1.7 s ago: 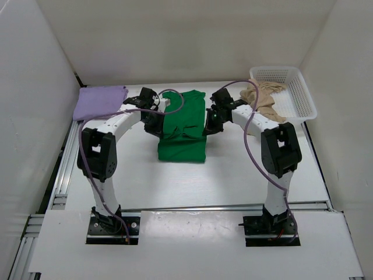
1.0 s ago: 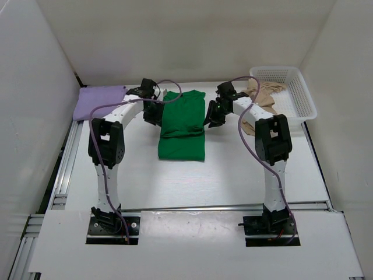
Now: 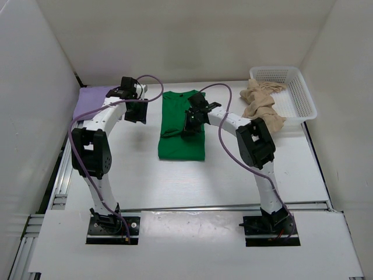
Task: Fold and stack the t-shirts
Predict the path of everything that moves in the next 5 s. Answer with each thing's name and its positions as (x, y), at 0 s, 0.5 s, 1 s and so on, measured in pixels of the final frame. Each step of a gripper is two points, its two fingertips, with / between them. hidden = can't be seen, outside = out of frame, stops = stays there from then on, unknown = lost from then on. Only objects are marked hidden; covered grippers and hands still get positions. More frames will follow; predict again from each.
green t-shirt: (183, 126) (185, 123) (186, 120) (186, 120) (186, 121) (180, 141) (173, 152) (170, 154) (170, 149) (166, 144) (161, 141)
robot's left gripper: (137, 122)/(145, 123) (138, 125)/(147, 126) (157, 145)/(167, 148) (162, 147)/(169, 148) (167, 148)/(167, 148) (160, 164)/(160, 164) (146, 168)/(146, 168) (148, 153)/(148, 153) (152, 142)/(152, 142) (148, 133)/(148, 133) (134, 128)/(139, 127)
robot's right gripper: (182, 135)/(182, 135) (186, 120)/(187, 121) (192, 123)/(201, 127) (199, 147)/(208, 152) (204, 151)/(204, 151) (205, 166)/(205, 166) (197, 169)/(197, 169) (194, 150)/(194, 150) (198, 140)/(198, 140) (193, 126)/(198, 129) (191, 123)/(191, 123)

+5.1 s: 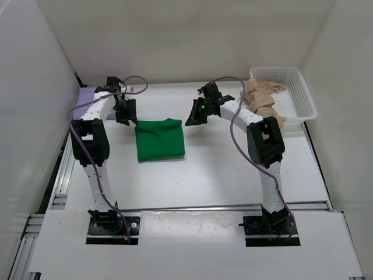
green t-shirt: (160, 141) (160, 141) (153, 133) (153, 132) (153, 133) (149, 131) (139, 115) (127, 105) (114, 100) (106, 99) (104, 100)
robot's left gripper: (130, 124)/(137, 124) (152, 133)/(154, 133) (137, 124)/(150, 124) (121, 117)/(136, 115) (134, 132)/(141, 131) (136, 129)/(137, 129) (126, 107)/(127, 108) (109, 94)/(110, 94) (100, 91)/(101, 91) (86, 88)/(91, 87) (67, 91)/(83, 87)
robot's right gripper: (186, 124)/(186, 124) (173, 127)/(173, 127) (176, 120)/(176, 120) (177, 120)/(184, 124) (173, 134)/(180, 138) (180, 138)/(187, 142) (189, 133)/(197, 137) (192, 137)/(200, 141) (194, 139)/(202, 142) (194, 139)/(202, 142) (205, 109)/(216, 113)

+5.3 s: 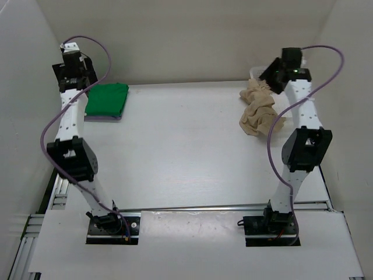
tan t-shirt: (262, 107) (258, 107) (268, 100) (276, 95) (263, 104) (215, 134) (191, 153) (188, 156) (181, 156) (192, 150) (192, 151)
robot's left gripper: (67, 84)/(87, 79) (86, 105)/(105, 102) (117, 128)/(132, 123) (162, 139)/(168, 135) (153, 148)/(166, 153) (94, 129)/(116, 128) (102, 147)/(122, 146) (100, 159)/(120, 157) stops
robot's right gripper: (260, 80)/(269, 89) (259, 100)/(262, 106) (275, 87)/(276, 87) (299, 56)/(300, 56) (281, 57)/(282, 57) (208, 92)/(208, 92) (199, 153)/(218, 154) (185, 149)/(202, 147) (183, 135)/(183, 135) (192, 114)/(192, 114) (139, 132)/(151, 132)

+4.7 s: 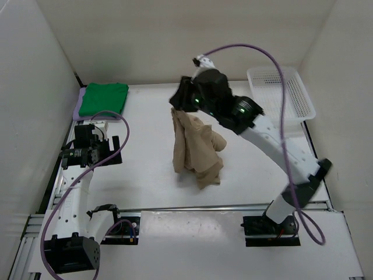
tan t-shirt: (197, 147) (189, 154) (189, 154) (170, 148) (155, 145) (162, 167) (162, 167) (159, 166) (155, 165) (142, 147) (144, 135)
robot's left gripper: (101, 161)/(120, 159) (99, 159)/(119, 157) (100, 161)/(120, 158) (100, 165)/(120, 162) (96, 146)/(116, 144) (119, 154)/(138, 157) (136, 171)/(145, 175) (142, 170)/(142, 170) (127, 152)/(127, 152) (74, 81)/(74, 81) (145, 58)/(162, 61)
robot's right gripper: (169, 100)/(177, 100) (174, 157)/(188, 157) (178, 151)/(191, 149) (152, 127)/(152, 127) (193, 118)/(193, 118) (220, 156)/(229, 160) (185, 164)/(201, 160) (190, 171)/(202, 164) (195, 160)/(195, 160) (183, 143)/(183, 143) (188, 158)/(188, 158)

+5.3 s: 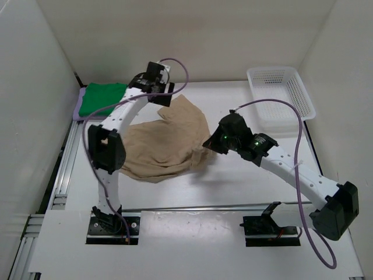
tan t-shirt: (166, 144) (168, 144) (167, 144) (162, 144) (163, 146) (167, 148) (167, 148) (167, 148) (165, 151) (165, 157) (161, 142)
robot's left gripper: (148, 98)/(165, 103) (103, 164)/(117, 164) (105, 152)/(121, 150) (111, 147)/(111, 147) (117, 108)/(120, 108) (119, 118)/(136, 119) (111, 134)/(125, 132) (113, 140)/(127, 138) (120, 146)/(120, 146) (113, 166)/(113, 166) (111, 169)/(111, 169)
robot's right gripper: (204, 144)/(204, 144) (212, 163)/(212, 163) (215, 167)/(215, 167) (217, 167)/(217, 167) (221, 179)/(221, 179) (220, 176)/(220, 176) (219, 177)/(219, 177) (220, 178)/(220, 178) (228, 173)/(236, 177) (222, 177)/(233, 181) (226, 183)/(226, 183)

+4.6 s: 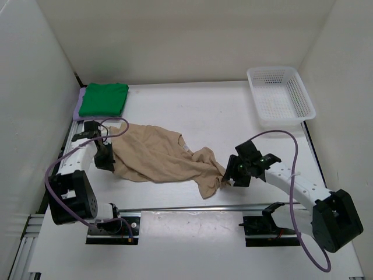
tan t-shirt: (165, 158) (160, 139) (178, 118) (187, 128) (188, 145) (186, 146) (186, 146) (186, 146) (177, 117) (182, 116) (189, 142)
robot's left gripper: (113, 169)/(113, 169) (109, 160)/(109, 160) (99, 83)/(99, 83) (116, 156)/(116, 156) (110, 175)/(110, 175) (107, 175)/(107, 175) (107, 175)/(107, 175) (106, 176)/(106, 176) (100, 108)/(100, 108) (104, 79)/(104, 79) (118, 158)/(118, 158)
robot's right gripper: (223, 180)/(233, 184) (225, 170)/(225, 170) (255, 77)/(255, 77) (236, 171)/(237, 172) (235, 188)/(244, 195) (234, 195)/(245, 201) (226, 195)/(238, 200) (230, 197)/(231, 197) (237, 111)/(237, 111) (265, 88)/(265, 88) (236, 176)/(236, 176)

